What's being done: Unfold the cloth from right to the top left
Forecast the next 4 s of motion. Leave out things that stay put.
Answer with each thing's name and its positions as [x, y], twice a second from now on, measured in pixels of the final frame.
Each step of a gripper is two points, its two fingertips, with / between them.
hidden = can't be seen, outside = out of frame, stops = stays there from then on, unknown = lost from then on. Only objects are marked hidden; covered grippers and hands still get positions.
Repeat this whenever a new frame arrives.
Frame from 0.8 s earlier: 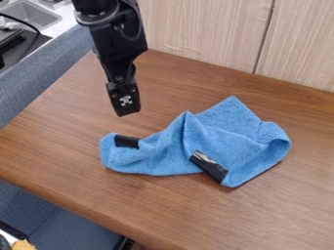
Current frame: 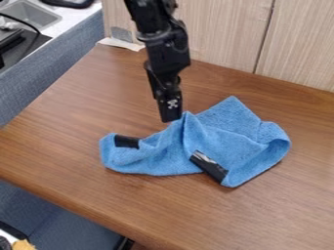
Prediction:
blue cloth with black tape: [205, 145] [205, 146] [205, 146] [204, 146] [199, 149] [190, 163] [182, 177] [180, 180] [178, 182]
black robot gripper: [172, 121]/[169, 108] [179, 126]/[176, 116] [186, 132]/[184, 124] [185, 124]/[183, 120] [190, 137]/[188, 133] [184, 197]/[185, 193] [175, 248]/[180, 247] [171, 247]/[179, 247] [167, 228]/[180, 228]

